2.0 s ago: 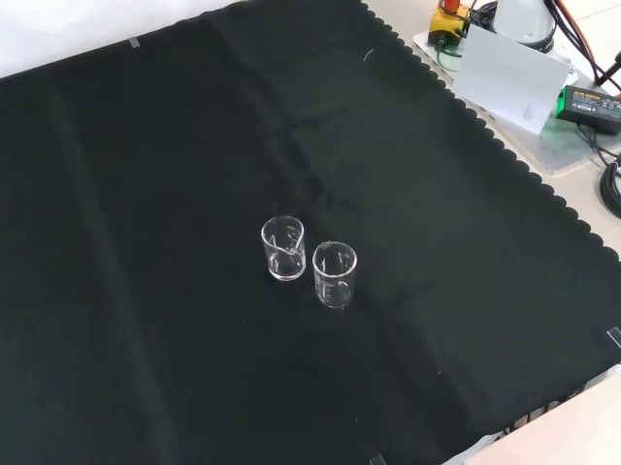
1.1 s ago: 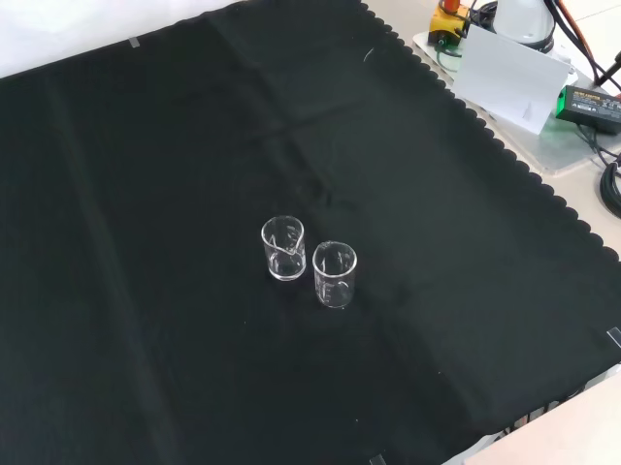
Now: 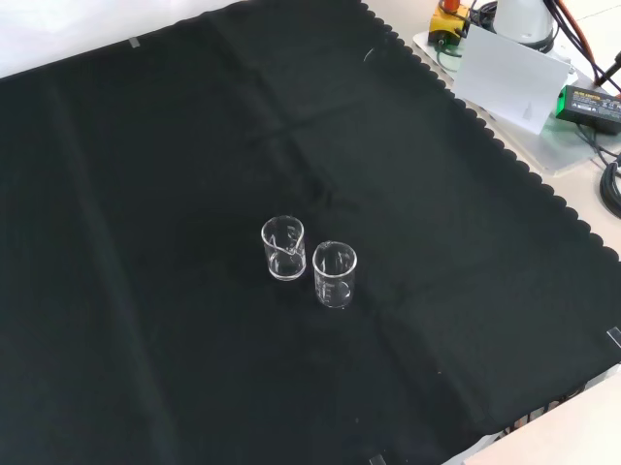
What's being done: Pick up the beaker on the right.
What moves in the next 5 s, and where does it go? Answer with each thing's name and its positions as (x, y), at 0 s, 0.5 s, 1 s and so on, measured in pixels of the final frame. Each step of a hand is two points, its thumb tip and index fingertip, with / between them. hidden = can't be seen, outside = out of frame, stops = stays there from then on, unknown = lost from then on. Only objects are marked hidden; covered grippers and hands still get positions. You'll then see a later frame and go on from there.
white and black robot hand: outside outside (279, 54)/(215, 44) (279, 76)/(208, 66) (278, 110)/(203, 105) (283, 150)/(210, 153) (291, 171)/(221, 179) (302, 186)/(232, 199) (309, 202)/(241, 218) (309, 211)/(241, 229) (310, 220)/(242, 240)

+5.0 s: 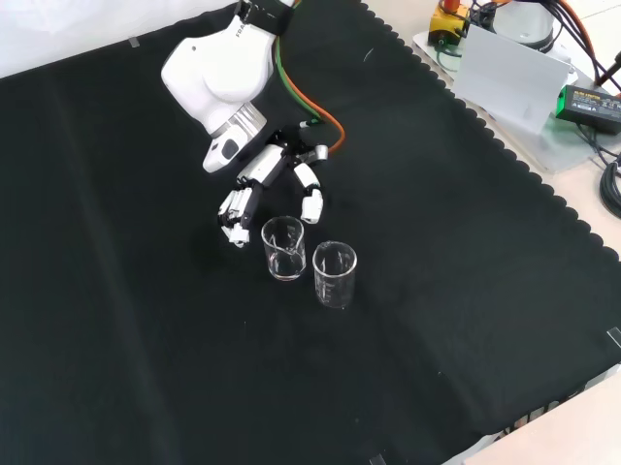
clear glass beaker: (284, 248) (284, 248) (284, 248) (284, 248) (284, 248) (284, 248) (284, 248) (286, 250) (289, 251) (288, 239) (285, 223)
white and black robot hand: (310, 220)/(242, 240) (311, 224)/(246, 245) (310, 228)/(247, 249) (313, 230)/(251, 253) (315, 233)/(254, 256) (316, 236)/(255, 258) (314, 237)/(253, 258) (316, 241)/(255, 262) (318, 248)/(263, 269) (316, 239)/(263, 255) (313, 227)/(262, 235)

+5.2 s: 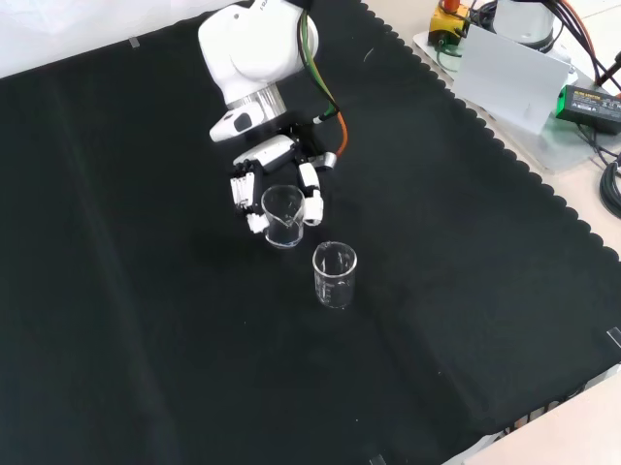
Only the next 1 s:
clear glass beaker: (283, 216) (283, 206) (286, 198)
white and black robot hand: (311, 222)/(261, 228) (312, 212)/(261, 219) (315, 204)/(264, 211)

